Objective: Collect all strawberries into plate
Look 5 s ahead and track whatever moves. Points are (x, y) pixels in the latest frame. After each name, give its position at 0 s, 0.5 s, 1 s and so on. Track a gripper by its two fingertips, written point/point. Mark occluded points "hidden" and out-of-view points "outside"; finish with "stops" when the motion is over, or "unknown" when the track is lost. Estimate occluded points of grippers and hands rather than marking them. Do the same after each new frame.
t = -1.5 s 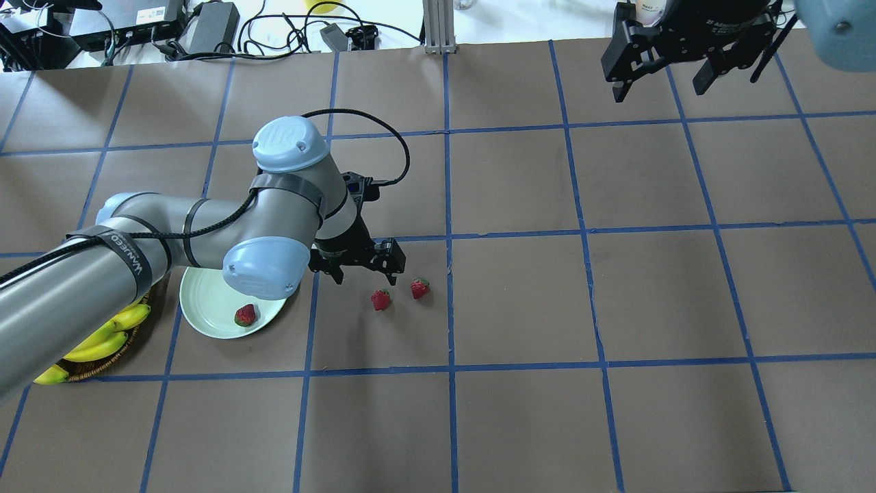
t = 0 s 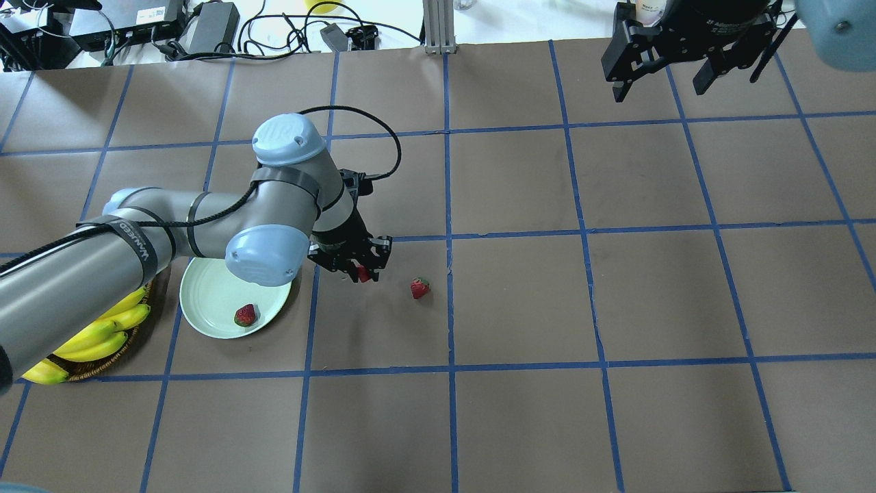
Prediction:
red strawberry: (363, 273) (292, 264) (222, 255) (205, 269) (201, 283) (201, 283) (201, 283) hidden hidden (201, 283) (201, 283)
red strawberry: (419, 288) (419, 288) (419, 288) (419, 288) (419, 288) (419, 288) (419, 288) (419, 288) (419, 288) (398, 270) (322, 233)
robot's left gripper: (358, 278)/(374, 277) (270, 239)/(288, 237) (208, 257)/(226, 257) (198, 270)/(222, 269) (186, 249)/(238, 246) (271, 229)/(323, 223) (360, 255)/(410, 250) (387, 282)/(434, 279) (406, 288)/(433, 287) (403, 275)/(419, 275) (319, 234)/(336, 232)

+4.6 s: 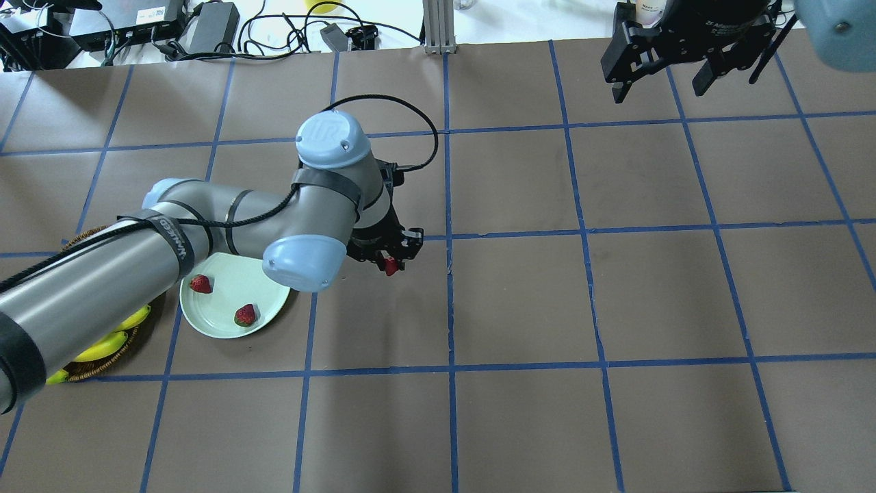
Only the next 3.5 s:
red strawberry: (391, 264) (301, 233) (243, 249) (238, 264) (252, 256) (258, 247) stops
robot's left gripper: (386, 267)/(403, 266) (290, 232)/(307, 230) (233, 254)/(250, 253) (226, 268)/(243, 267) (205, 251)/(250, 249) (183, 195)/(240, 191) (180, 175)/(246, 175) (186, 174)/(256, 179)

